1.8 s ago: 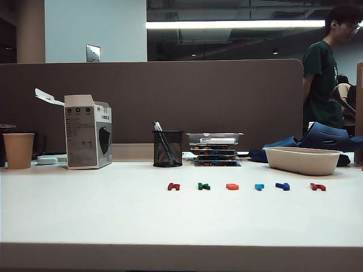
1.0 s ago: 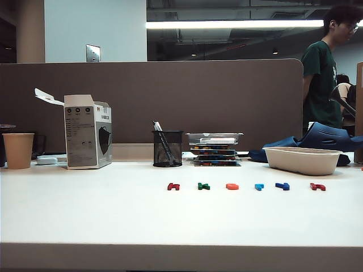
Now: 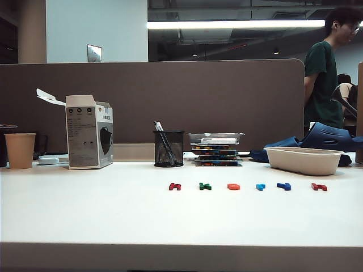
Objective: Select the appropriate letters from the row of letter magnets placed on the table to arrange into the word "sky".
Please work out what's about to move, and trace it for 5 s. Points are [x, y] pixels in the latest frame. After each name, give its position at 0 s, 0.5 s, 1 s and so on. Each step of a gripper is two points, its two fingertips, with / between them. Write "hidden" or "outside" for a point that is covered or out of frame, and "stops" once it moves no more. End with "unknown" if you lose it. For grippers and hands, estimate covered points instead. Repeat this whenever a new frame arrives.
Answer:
robot's right gripper: outside outside outside outside outside [250, 71]/[256, 73] [215, 153]/[236, 155] [219, 177]/[241, 177] [222, 186]/[243, 186] [225, 187]/[241, 187] [229, 191]/[237, 191]

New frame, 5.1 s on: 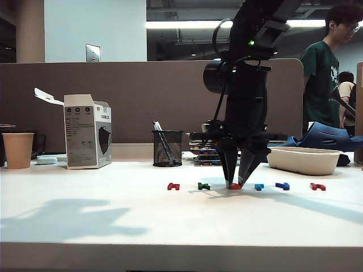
orange letter S magnet: [234, 186] [225, 195] [195, 205] [187, 207] [187, 207] [202, 205] [200, 205] [197, 206] [197, 206] [192, 206] [182, 206]
robot's right gripper: [229, 192]/[237, 191] [226, 199]/[235, 200] [185, 214]/[197, 213] [176, 214]/[192, 214] [160, 210]/[196, 213] [172, 207]/[211, 209] [164, 206]/[204, 210] [164, 208]/[205, 213] [178, 207]/[218, 211] [171, 200]/[210, 207] [152, 194]/[189, 205]

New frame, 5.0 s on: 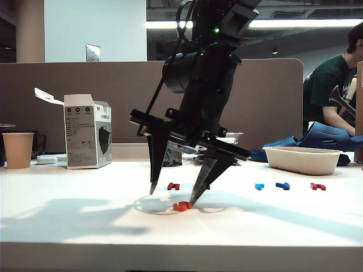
green letter K magnet: [204, 186] [204, 186] [204, 186] [204, 186] [204, 186] [204, 186] [204, 186] [210, 189] [213, 195] [213, 198] [229, 203]
robot's right gripper: [153, 195]/[190, 206] [154, 183]/[188, 194] [170, 140]/[192, 145] [189, 168]/[212, 168] [192, 183]/[213, 183] [194, 187]/[212, 187] [199, 188]/[209, 187] [204, 191]/[214, 191] [212, 198]/[222, 197] [206, 201]/[218, 200] [221, 206]/[233, 205]

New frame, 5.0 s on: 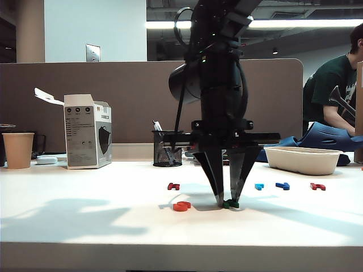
green letter K magnet: [230, 203] [215, 206] stops
robot's right gripper: [220, 205]/[232, 205] [204, 208]/[217, 208] [198, 208]/[221, 207] [204, 206]/[227, 205] [204, 188]/[226, 187] [244, 176]/[263, 175] [264, 169]/[276, 168] [268, 168]/[278, 167] [271, 170]/[279, 170] [273, 180]/[281, 180] [278, 186]/[286, 185]

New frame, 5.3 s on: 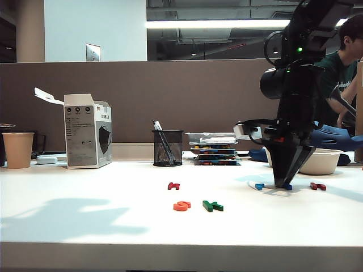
dark blue letter Y magnet: [285, 186] [285, 186] [286, 187] [280, 189] [260, 194] [246, 199] [239, 204] stops
robot's right gripper: [279, 186]/[285, 185] [280, 186]/[285, 185] [285, 188]/[291, 188] [275, 189]/[282, 191] [251, 199]/[260, 202] [238, 201]/[247, 203] [236, 201]/[248, 204] [235, 200]/[250, 203] [234, 175]/[247, 178] [243, 122]/[254, 124] [332, 41]/[332, 41]

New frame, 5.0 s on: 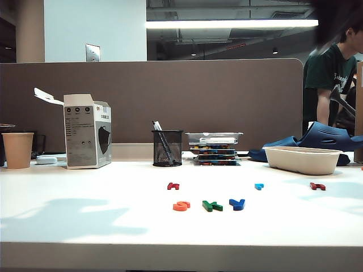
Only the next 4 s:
robot's right gripper: [323, 48]/[323, 48] outside outside outside outside outside outside outside outside

